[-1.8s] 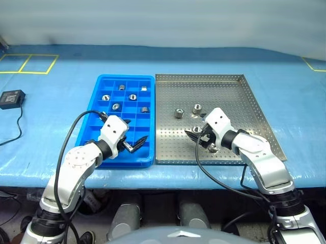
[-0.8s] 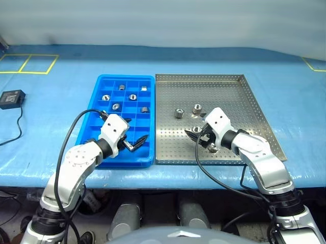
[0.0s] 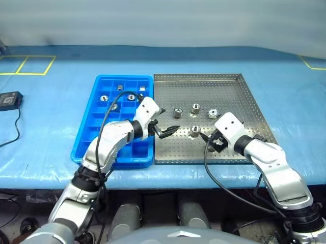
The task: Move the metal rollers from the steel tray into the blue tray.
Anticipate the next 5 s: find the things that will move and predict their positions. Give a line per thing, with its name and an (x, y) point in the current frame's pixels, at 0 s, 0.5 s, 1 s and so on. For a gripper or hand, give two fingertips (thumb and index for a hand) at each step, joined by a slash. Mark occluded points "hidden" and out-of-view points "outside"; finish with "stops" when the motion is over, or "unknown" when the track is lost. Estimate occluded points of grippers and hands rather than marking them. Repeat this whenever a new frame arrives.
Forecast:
metal roller: (195, 131) (183, 128) (171, 127) (167, 124) (121, 113) hidden hidden (103, 117) (96, 121) (80, 129) (70, 134)
metal roller: (178, 113) hidden (150, 111) (147, 111) (155, 111) (177, 113) (182, 113) (182, 113) (175, 113) hidden hidden
metal roller: (196, 108) (183, 106) (166, 103) hidden (173, 105) (195, 108) (201, 109) (201, 109) (193, 107) hidden (163, 103)
metal roller: (211, 146) (202, 141) (188, 136) (187, 135) hidden hidden hidden hidden hidden (192, 136) (190, 135)
metal roller: (213, 113) (200, 109) (183, 106) (181, 105) (188, 107) (212, 114) (218, 115) (218, 115) (210, 112) (194, 108) (184, 106)
metal roller: hidden (219, 127) (203, 121) (201, 120) hidden (236, 135) (236, 135) (236, 135) (229, 132) hidden hidden
left gripper: (166, 110)/(180, 126) (175, 119)/(186, 134) (176, 120)/(183, 129) (172, 118)/(179, 125) (124, 106)/(133, 112) (96, 109)/(100, 110) (96, 110)/(101, 109) (96, 107)/(110, 104) (139, 98)/(153, 106) (157, 100)/(169, 110) (157, 105)/(166, 113)
right gripper: (199, 132)/(216, 117) (202, 136)/(221, 120) (202, 136)/(221, 121) (195, 134)/(213, 119) (171, 131)/(185, 114) (160, 133)/(173, 115) (160, 133)/(172, 116) (161, 134)/(174, 117) (173, 135)/(189, 119) (180, 136)/(196, 120) (180, 136)/(197, 119)
hand on the left: outside outside outside (298, 166)/(294, 170) (295, 171)/(290, 172) (305, 186)/(306, 189) (306, 189)/(310, 194) (305, 188)/(310, 195) (270, 137)/(264, 141) (201, 111)/(193, 108) (164, 107)/(157, 102)

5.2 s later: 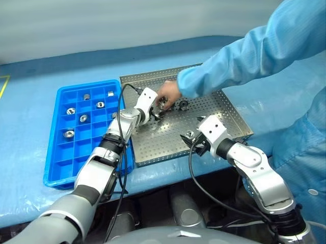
metal roller: (69, 134) (70, 133) (70, 133) (71, 133) (69, 134) (65, 137) (56, 144) (56, 143) hidden hidden (102, 117)
metal roller: hidden hidden hidden (321, 130) (320, 135) (313, 130) (155, 100) hidden (167, 111) (179, 112) (186, 113)
metal roller: (163, 103) (216, 109) (283, 113) (311, 113) (253, 111) (203, 108) (192, 106) (193, 106) (220, 114) (232, 120) (239, 123)
metal roller: (190, 135) (191, 135) (191, 136) (191, 136) (190, 135) (185, 134) (176, 130) (161, 119) (110, 125) (99, 138) (93, 149)
metal roller: (184, 105) (184, 105) (185, 106) (185, 106) (183, 105) (179, 105) (170, 104) (171, 104) (195, 108) (207, 112) (215, 114)
metal roller: hidden hidden hidden hidden hidden (200, 120) (191, 118) (192, 117) (214, 125) (227, 131) (235, 134)
left gripper: (155, 106)/(165, 113) (154, 107)/(165, 114) (152, 107)/(165, 114) (155, 109)/(168, 117) (170, 118)/(181, 129) (183, 125)/(193, 140) (182, 125)/(188, 133) (168, 113)/(174, 121) (113, 117)/(123, 124) (100, 131)/(112, 132) (93, 128)/(113, 128)
right gripper: (180, 135)/(197, 118) (178, 134)/(195, 117) (178, 134)/(195, 117) (179, 135)/(195, 118) (185, 139)/(203, 124) (191, 144)/(208, 128) (192, 144)/(209, 128) (185, 138)/(203, 123) (164, 130)/(179, 113) (162, 130)/(176, 113) (162, 130)/(176, 112)
hand on the right: outside outside outside (314, 121)/(320, 140) (315, 130)/(318, 144) (309, 129)/(308, 140) (303, 142)/(304, 151) outside outside outside outside
hand on the left: (165, 108)/(157, 103) (215, 119)/(207, 113) (276, 129)/(269, 122) (304, 130)/(296, 124) (258, 118)/(246, 113) (278, 116)/(256, 127) (159, 102)/(149, 100) (167, 89)/(159, 88) (273, 130)/(265, 125) (287, 143)/(278, 136) (295, 150)/(286, 142)

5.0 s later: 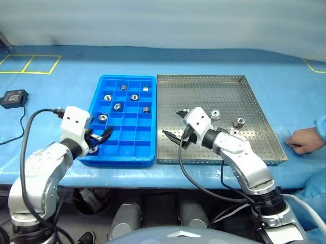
metal roller: (102, 117) hidden (80, 128) (65, 136) (63, 138) (63, 138) (63, 138) hidden (103, 116) (104, 107) (105, 98)
metal roller: (186, 113) (181, 113) (169, 115) (171, 134) (170, 135) (169, 128) (155, 117) (108, 112) (103, 125) hidden hidden
metal roller: (239, 123) (234, 120) (220, 115) hidden (201, 107) (201, 107) (204, 108) (220, 114) (239, 123) stops
metal roller: (93, 149) hidden (73, 165) (61, 174) (61, 175) (61, 176) (64, 174) (77, 162) (94, 150) stops
metal roller: (215, 114) (213, 113) hidden (179, 105) (178, 105) (177, 105) (180, 106) (196, 109) (215, 114) stops
metal roller: (235, 134) (229, 132) (213, 124) (201, 120) (199, 119) (198, 119) (201, 120) (216, 126) (234, 135) stops
left gripper: (93, 128)/(113, 128) (142, 100)/(159, 107) (154, 101)/(170, 112) (158, 106)/(170, 118) (170, 122)/(177, 136) (170, 123)/(177, 134) (154, 112)/(162, 121) (105, 108)/(118, 115) (101, 120)/(115, 125) (107, 117)/(123, 124) (113, 115)/(130, 123)
right gripper: (162, 130)/(176, 112) (177, 138)/(191, 120) (179, 141)/(194, 124) (179, 141)/(195, 125) (182, 140)/(199, 124) (179, 141)/(195, 124) (170, 142)/(185, 124) (155, 146)/(167, 126) (153, 146)/(164, 125) (156, 142)/(169, 123) (160, 138)/(173, 120)
hand on the left: (295, 150)/(286, 142) (270, 137)/(261, 133) (179, 116)/(167, 110) (184, 119)/(176, 121) (268, 119)/(253, 117) (276, 130)/(265, 126) (280, 134)/(269, 129) (294, 142)/(282, 137) (281, 124)/(266, 123) (207, 111)/(199, 108) (133, 97)/(132, 94)

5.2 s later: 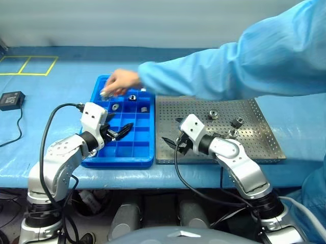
metal roller: (105, 95) hidden hidden hidden hidden (225, 117) (228, 119) (229, 119) (230, 120) (232, 121) (239, 125)
metal roller: hidden hidden hidden (91, 147) (95, 144) (100, 141) (102, 140) (103, 139) (104, 139) hidden (111, 136)
metal roller: (238, 123) hidden hidden hidden hidden (241, 137) (244, 139) (245, 139) (246, 140) (248, 142) (254, 146)
metal roller: (92, 152) (86, 157) (78, 162) (71, 167) (75, 163) (80, 160) (83, 158) hidden hidden hidden hidden
metal roller: (213, 114) (207, 112) (198, 109) (191, 107) (180, 108) (169, 109) (172, 108) (171, 108) (169, 105) (159, 93) (141, 103)
metal roller: (233, 134) (226, 131) (218, 127) (210, 123) hidden hidden (224, 129) (225, 130) (225, 131) (227, 132) (233, 135)
left gripper: (115, 113)/(133, 123) (131, 112)/(149, 123) (149, 110)/(165, 123) (162, 109)/(178, 124) (155, 114)/(171, 125) (148, 118)/(165, 127) (148, 118)/(164, 128) (138, 119)/(155, 128) (127, 120)/(145, 128) (114, 121)/(135, 131) (103, 132)/(126, 138)
right gripper: (161, 137)/(175, 119) (174, 125)/(194, 113) (186, 113)/(213, 106) (194, 103)/(228, 102) (181, 102)/(207, 101) (169, 101)/(185, 100) (164, 106)/(176, 102) (165, 106)/(175, 102) (164, 102)/(172, 99) (152, 95)/(162, 88) (130, 107)/(143, 99)
hand on the left: (103, 92)/(105, 88) (183, 107)/(179, 103) (243, 130)/(234, 125) (290, 147)/(277, 141) (296, 156)/(284, 149) (302, 164)/(290, 157) (308, 174)/(304, 167) outside outside outside outside

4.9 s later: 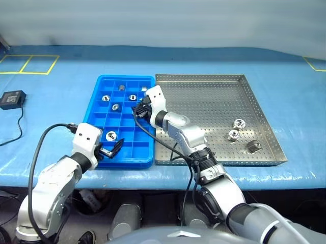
metal roller: (239, 125) (238, 125) (238, 125) (235, 123) (230, 120) hidden (219, 115) (217, 114) (221, 117) (235, 124) (234, 123)
metal roller: (111, 136) (110, 136) (110, 136) (108, 137) (104, 138) hidden (94, 144) (93, 145) hidden (107, 137) (107, 137)
metal roller: (254, 146) (253, 146) (252, 146) (250, 144) (246, 141) hidden (236, 134) (234, 134) (236, 136) (250, 144) (249, 144)
metal roller: hidden hidden hidden hidden hidden (78, 160) (74, 163) (72, 164) hidden hidden hidden
metal roller: (142, 103) (136, 109) (129, 117) (125, 119) hidden (116, 122) (113, 124) (112, 124) (114, 123) (127, 119) hidden
metal roller: (233, 135) (233, 135) (232, 135) (232, 135) hidden hidden (214, 126) (203, 124) (155, 118) (129, 144) hidden
left gripper: (102, 132)/(124, 138) (106, 131)/(127, 138) (108, 131)/(129, 138) (120, 128)/(139, 136) (140, 120)/(157, 132) (150, 119)/(165, 133) (156, 119)/(171, 134) (148, 119)/(164, 132) (111, 119)/(128, 129) (99, 127)/(117, 133) (114, 125)/(131, 133)
right gripper: (132, 107)/(144, 99) (128, 105)/(142, 96) (125, 103)/(141, 93) (142, 102)/(160, 93) (186, 113)/(206, 105) (205, 116)/(227, 111) (208, 126)/(226, 120) (197, 125)/(210, 120) (149, 123)/(162, 114) (125, 150)/(135, 139) (149, 137)/(164, 128)

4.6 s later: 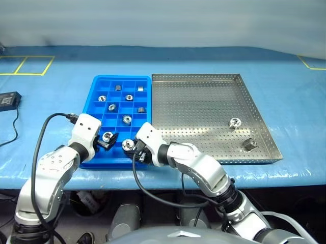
metal roller: (235, 124) (234, 123) (233, 122) hidden (227, 119) (227, 119) (226, 119) (225, 118) (228, 120) (232, 122) (236, 124)
metal roller: (107, 137) (107, 137) (106, 138) (103, 139) (101, 140) (101, 140) (100, 140) hidden hidden hidden hidden
metal roller: (250, 144) (248, 143) (247, 143) hidden hidden hidden hidden (201, 104) (184, 113) (162, 125) (141, 136)
metal roller: (127, 119) hidden hidden (121, 120) (120, 121) (120, 121) (119, 121) hidden hidden hidden (127, 119)
metal roller: (128, 145) hidden hidden hidden hidden hidden hidden (111, 156) (113, 155) (116, 153) (119, 151)
left gripper: (100, 127)/(119, 133) (117, 125)/(134, 133) (133, 123)/(150, 134) (152, 121)/(167, 135) (165, 122)/(180, 139) (171, 123)/(185, 141) (170, 123)/(184, 140) (145, 119)/(161, 133) (132, 118)/(150, 129) (122, 118)/(142, 127) (113, 117)/(134, 125)
right gripper: (124, 151)/(135, 140) (155, 134)/(171, 125) (186, 116)/(207, 109) (213, 117)/(238, 113) (225, 125)/(253, 125) (230, 132)/(254, 132) (228, 131)/(247, 131) (197, 111)/(214, 106) (176, 109)/(192, 102) (159, 113)/(175, 105) (142, 116)/(157, 108)

